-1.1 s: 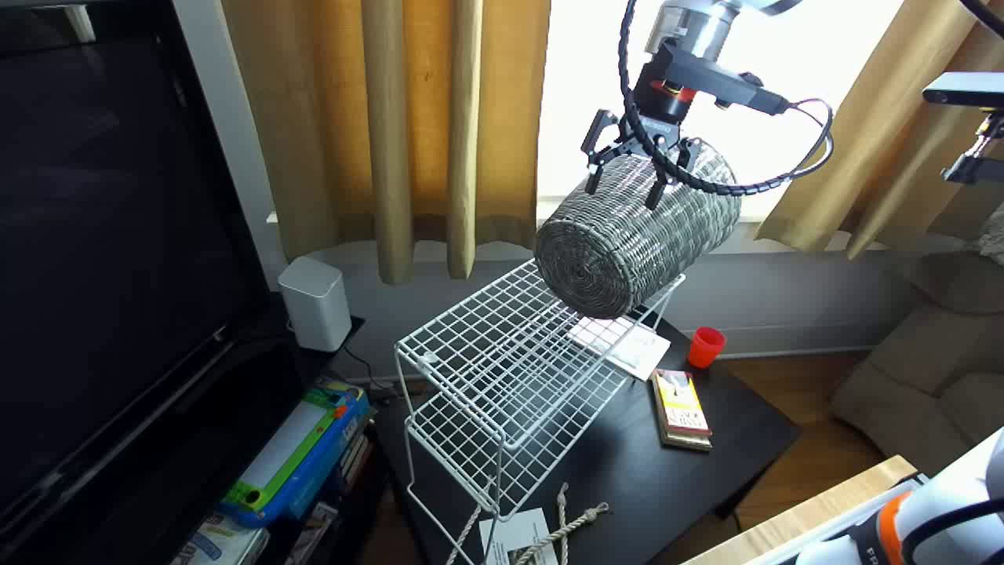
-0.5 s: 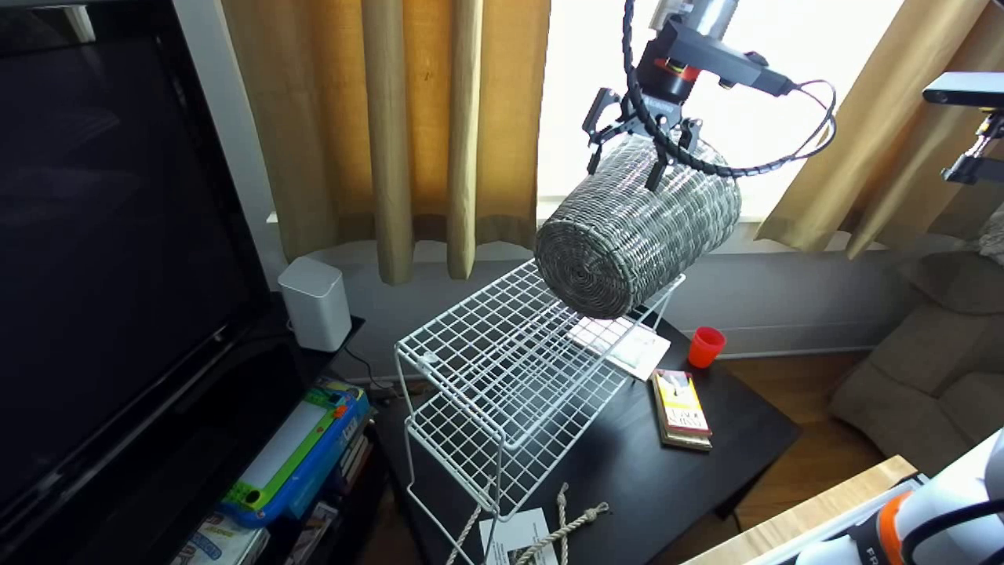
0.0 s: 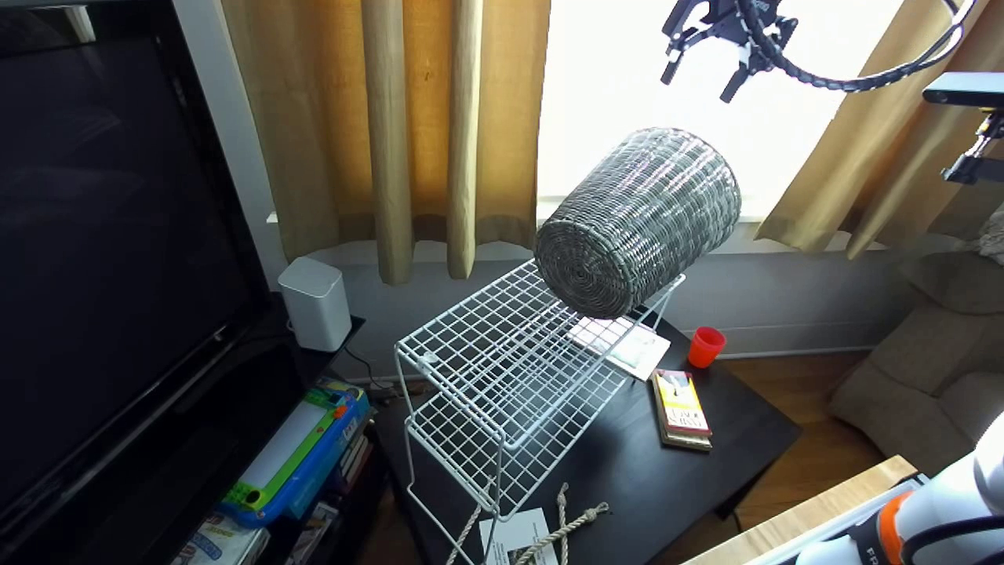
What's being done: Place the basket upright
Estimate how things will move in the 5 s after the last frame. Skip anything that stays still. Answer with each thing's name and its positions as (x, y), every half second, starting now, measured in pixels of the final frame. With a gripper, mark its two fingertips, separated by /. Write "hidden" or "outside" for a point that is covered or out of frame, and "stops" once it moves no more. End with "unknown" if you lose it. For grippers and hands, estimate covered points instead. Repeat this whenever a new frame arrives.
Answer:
gray wicker basket: (638, 221) (638, 221) (638, 221) (638, 221) (638, 221) (638, 221) (638, 221) (638, 221) (638, 220) (638, 214) (644, 199)
gripper: (720, 104)/(666, 88) (743, 89)/(696, 77) (749, 96)/(702, 83) (755, 114)/(717, 100) (739, 127)/(713, 113) (712, 140)/(693, 124) (690, 155)/(678, 131) (675, 169)/(668, 147) (668, 159)/(666, 152) (657, 149)/(656, 145) (655, 133)/(653, 128)

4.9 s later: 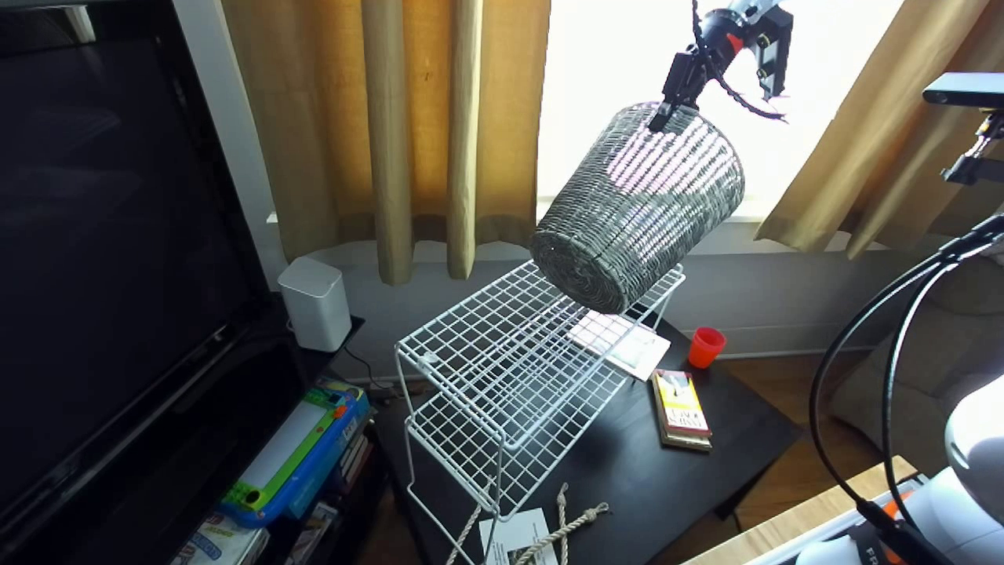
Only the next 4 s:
gray wicker basket: (640, 206) (655, 182) (663, 186) (666, 186) (671, 182) (667, 186) (660, 195) (651, 201) (647, 204)
gripper: (655, 139)/(653, 135) (660, 118)/(658, 114) (663, 122)/(660, 119) (666, 124)/(662, 124) (664, 123)/(660, 124) (656, 132)/(651, 135) (649, 135)/(638, 142) (658, 118)/(628, 136) (658, 122)/(624, 134)

